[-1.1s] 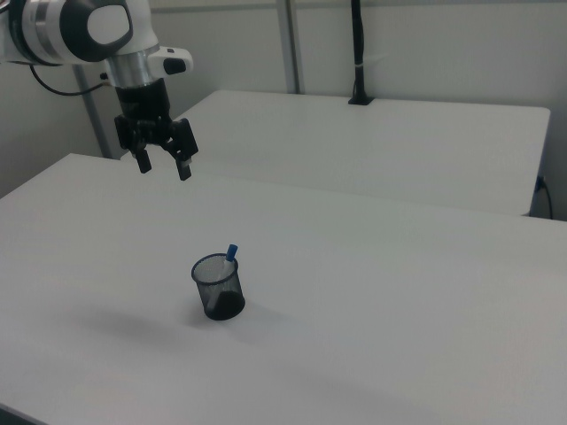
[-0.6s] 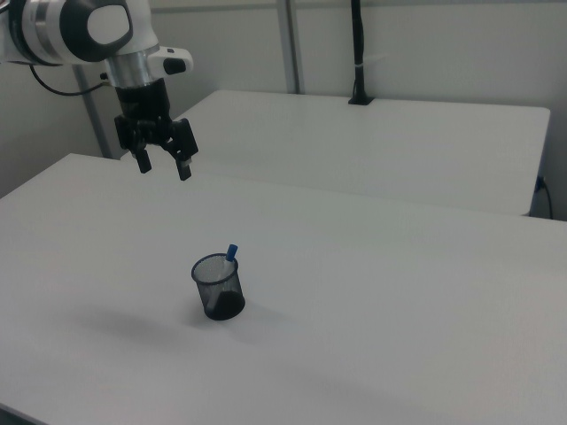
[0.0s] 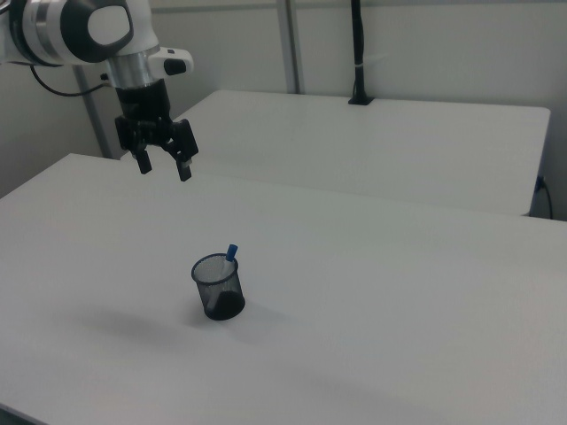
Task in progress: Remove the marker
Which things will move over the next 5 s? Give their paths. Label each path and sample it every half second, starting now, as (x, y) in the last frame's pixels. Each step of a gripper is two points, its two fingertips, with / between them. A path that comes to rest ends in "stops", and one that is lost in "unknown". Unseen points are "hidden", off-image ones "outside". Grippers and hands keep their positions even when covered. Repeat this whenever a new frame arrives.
blue and white marker: (221, 277) (221, 277) (221, 277) (221, 277) (221, 277) (224, 279) (215, 258) (201, 226) (167, 239) (139, 260) (144, 276)
gripper: (186, 180)/(149, 173) (209, 190)/(172, 183) (235, 225)/(196, 218) (242, 251)/(215, 245) (241, 254)/(225, 251) (236, 254)/(228, 252) (238, 232)/(230, 231) (215, 190)/(207, 189) (163, 207)/(156, 206) (151, 235)/(144, 233) (159, 243)/(142, 239)

